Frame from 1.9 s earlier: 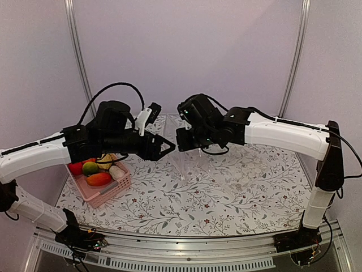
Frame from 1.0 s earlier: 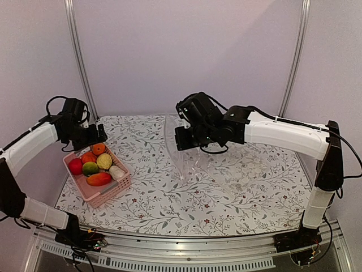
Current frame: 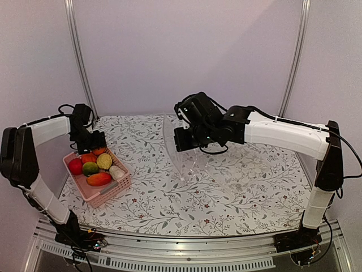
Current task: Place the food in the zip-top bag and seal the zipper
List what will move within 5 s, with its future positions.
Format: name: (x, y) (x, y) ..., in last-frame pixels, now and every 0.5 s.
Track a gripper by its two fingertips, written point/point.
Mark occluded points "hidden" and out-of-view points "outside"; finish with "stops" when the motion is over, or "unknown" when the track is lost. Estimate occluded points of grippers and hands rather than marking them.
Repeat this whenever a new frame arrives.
clear zip-top bag: (185, 150) (184, 150) (184, 150) (184, 150) (184, 150) (184, 150) (184, 150) (184, 150) (183, 151) (181, 152) (178, 153)
orange and green papaya: (99, 150) (99, 150) (97, 150) (94, 148) (90, 141) (119, 128) (145, 128) (154, 132) (154, 134) (155, 136) (157, 138)
robot's left gripper: (89, 151)/(105, 146) (89, 153)/(104, 148) (90, 152)/(101, 148) (89, 151)/(99, 148) (84, 149)/(94, 146) (110, 133)/(118, 130) (140, 134)/(143, 132) (146, 138)/(150, 135) (147, 141)/(153, 138) (147, 143)/(154, 139) (151, 142)/(158, 137)
robot's right gripper: (177, 141)/(177, 141) (176, 140)/(176, 140) (175, 140)/(175, 140) (175, 140)/(175, 140) (175, 140)/(175, 140) (175, 141)/(175, 141) (174, 141)/(174, 141) (174, 140)/(174, 140) (174, 140)/(174, 140) (172, 140)/(172, 140) (167, 140)/(167, 140)

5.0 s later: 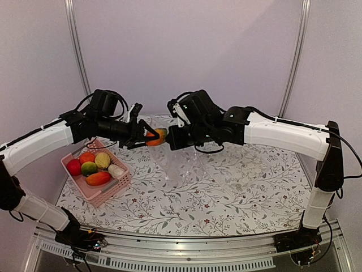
clear zip-top bag: (178, 153) (177, 154) (176, 155) (176, 155) (176, 155) (169, 137) (171, 131) (171, 133) (171, 139) stops
orange and green papaya: (157, 137) (169, 154) (182, 171) (182, 171) (182, 171) (168, 155) (176, 157) (177, 161) stops
robot's left gripper: (151, 142)/(158, 137) (151, 146)/(162, 140) (143, 137)/(157, 131) (135, 149)/(149, 144) (145, 152)/(152, 149) (159, 121)/(159, 120) (160, 117)/(160, 116) (155, 125)/(155, 125) (145, 129)/(149, 127) (130, 124)/(142, 119) (96, 142)/(110, 135)
robot's right gripper: (167, 140)/(167, 140) (166, 141)/(166, 141) (168, 141)/(168, 141) (168, 141)/(168, 141) (168, 140)/(168, 140) (171, 125)/(171, 125) (181, 115)/(181, 115) (183, 117)/(183, 117) (177, 123)/(177, 123) (173, 130)/(173, 130) (172, 129)/(172, 129)

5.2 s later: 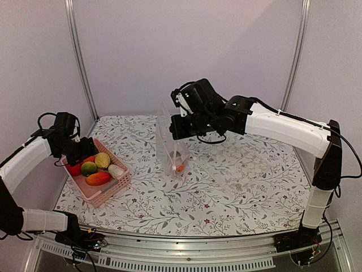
green and yellow mango: (89, 169) (89, 169) (89, 169) (89, 169) (87, 168) (84, 165) (83, 160) (87, 146) (118, 124) (142, 115) (154, 112)
robot's left gripper: (84, 159)/(99, 151) (76, 170)/(91, 161) (81, 171)/(95, 163) (79, 171)/(94, 164) (80, 173)/(95, 166) (81, 172)/(93, 166) (76, 163)/(90, 158) (80, 152)/(93, 147) (111, 128)/(121, 125) (146, 112)/(153, 111) (150, 112)/(159, 111)

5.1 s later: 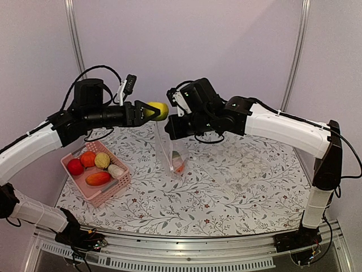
green and yellow mango: (156, 112) (153, 117) (153, 121) (153, 125) (154, 130) (155, 134) (156, 138) (156, 140) (156, 141) (157, 141) (159, 141)
robot's left gripper: (150, 114)/(159, 113) (146, 120)/(157, 119) (145, 125)/(157, 124) (149, 124)/(162, 125) (150, 130)/(165, 131) (147, 131)/(167, 132) (146, 130)/(166, 132) (139, 124)/(160, 125) (136, 148)/(153, 146) (145, 149)/(158, 147) (151, 144)/(162, 142)

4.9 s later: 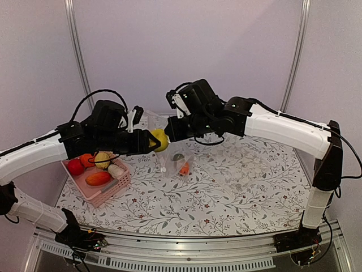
green and yellow mango: (158, 140) (164, 142) (169, 149) (175, 149) stops
pale yellow wrinkled vegetable: (102, 160) (102, 160) (102, 160) (102, 160) (102, 161) (102, 161) (102, 161) (102, 161) (101, 161) (100, 157) (98, 148)
robot's left gripper: (149, 146)/(160, 144) (153, 138)/(163, 137) (149, 137)/(161, 136) (121, 129)/(140, 127) (92, 159)/(112, 151) (92, 167)/(110, 158) (94, 164)/(109, 156) (93, 164)/(107, 157) (95, 164)/(107, 158) (92, 159)/(103, 153) (92, 150)/(103, 144)

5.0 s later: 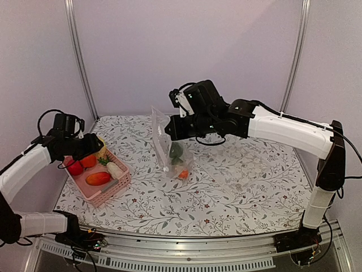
clear zip-top bag: (171, 144) (170, 148) (167, 153) stops
orange and green papaya: (180, 168) (177, 173) (172, 181) stops
green and yellow mango: (175, 151) (173, 155) (171, 161) (170, 165) stops
pale yellow wrinkled vegetable: (98, 148) (121, 131) (147, 121) (159, 121) (163, 131) (167, 142) (170, 157) (167, 162) stops
robot's left gripper: (93, 148)/(105, 143) (127, 124)/(133, 120) (150, 123)/(156, 120) (152, 124)/(160, 120) (159, 137)/(169, 134) (158, 141)/(172, 141) (153, 136)/(170, 137) (144, 122)/(160, 120) (144, 136)/(156, 132) (149, 138)/(157, 135) (155, 138)/(158, 137)

